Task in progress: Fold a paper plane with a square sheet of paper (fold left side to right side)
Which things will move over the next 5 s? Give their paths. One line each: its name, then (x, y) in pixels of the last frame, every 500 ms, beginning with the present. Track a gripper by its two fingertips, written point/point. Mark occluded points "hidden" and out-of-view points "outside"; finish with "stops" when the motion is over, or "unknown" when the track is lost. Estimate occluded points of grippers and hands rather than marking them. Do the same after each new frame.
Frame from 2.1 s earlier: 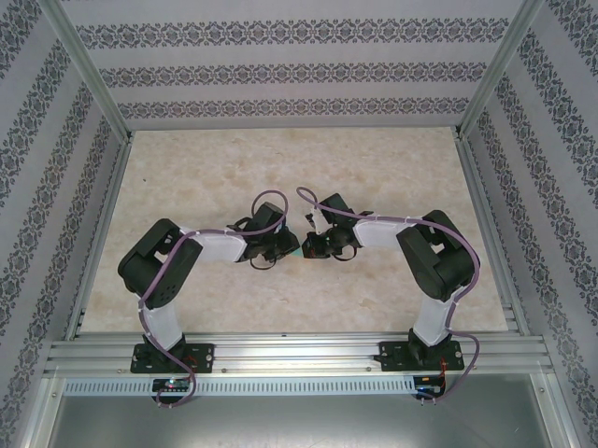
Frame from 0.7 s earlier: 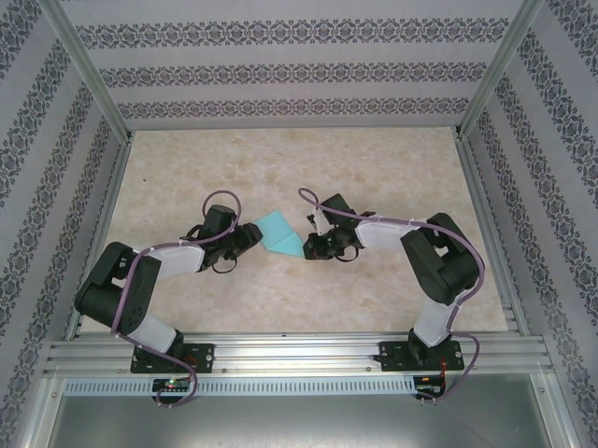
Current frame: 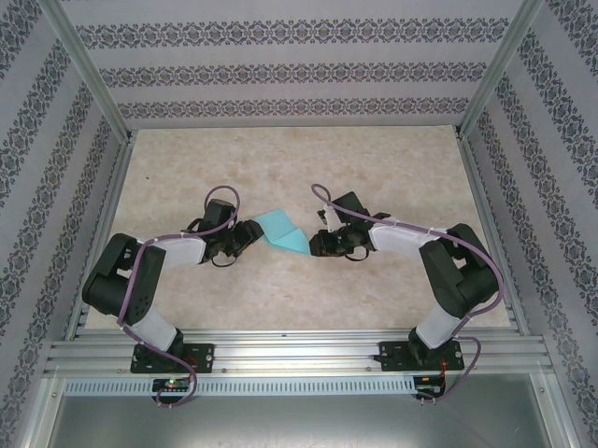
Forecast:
turquoise paper sheet: (283, 231) (283, 231) (283, 231) (283, 231) (283, 231) (289, 232) (296, 229) stops
robot's left gripper: (251, 244)/(262, 234) (252, 244)/(264, 235) (254, 231)/(267, 220) (262, 236)/(272, 226) (275, 223)/(275, 223) (285, 213)/(286, 213) (297, 213)/(297, 213) (300, 216)/(300, 216) (290, 223)/(299, 220) (279, 236)/(294, 227) (294, 230)/(297, 228)
robot's right gripper: (311, 251)/(316, 251) (318, 247)/(324, 247) (325, 242)/(332, 243) (326, 244)/(333, 245) (328, 242)/(336, 243) (334, 236)/(342, 237) (334, 237)/(342, 238) (323, 240)/(329, 241) (311, 241)/(317, 242) stops

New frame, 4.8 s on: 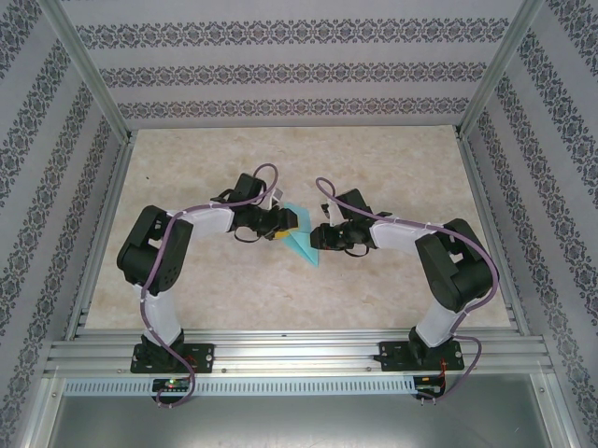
robot's left gripper: (290, 232)/(298, 227) (294, 230)/(296, 228) (293, 230)/(295, 229) (292, 231)/(295, 230) (293, 229)/(295, 228) (293, 229)/(295, 227) (291, 230)/(296, 227) (273, 230)/(289, 218) (263, 222)/(275, 211) (282, 235)/(287, 230) (291, 238)/(296, 234)
robot's right gripper: (310, 243)/(317, 244) (303, 246)/(313, 243) (311, 245)/(324, 240) (301, 256)/(313, 249) (299, 257)/(312, 250) (301, 256)/(309, 251) (303, 254)/(307, 252) (302, 254)/(304, 253) stops

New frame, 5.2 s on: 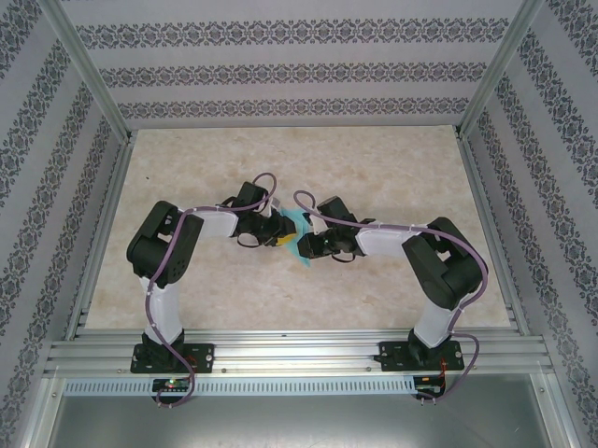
robot's right gripper: (299, 250)/(302, 250) (298, 250)/(303, 250) (306, 236)/(313, 235) (301, 225)/(308, 227) (300, 226)/(304, 227) (302, 227)/(302, 227) (305, 230)/(306, 230) stops

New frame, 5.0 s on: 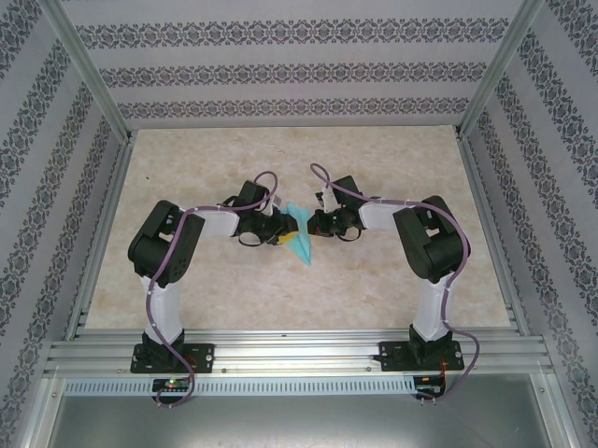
robot's right gripper: (308, 231)/(308, 231) (308, 231)/(308, 232) (308, 232)/(308, 232) (308, 231)/(308, 232) (307, 231)/(309, 231) (311, 223)/(315, 223) (297, 250)/(300, 250) (300, 256)/(304, 256) stops

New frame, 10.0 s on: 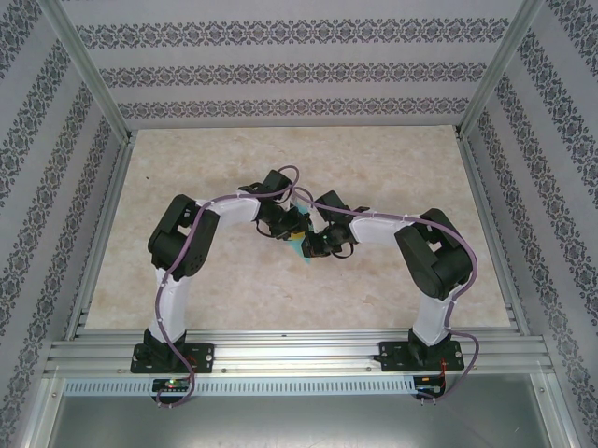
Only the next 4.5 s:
robot's left gripper: (300, 235)/(305, 232) (296, 226)/(302, 223) (293, 215)/(300, 211) (286, 202)/(293, 197) (272, 185)/(281, 180) (296, 221)/(305, 217) stops

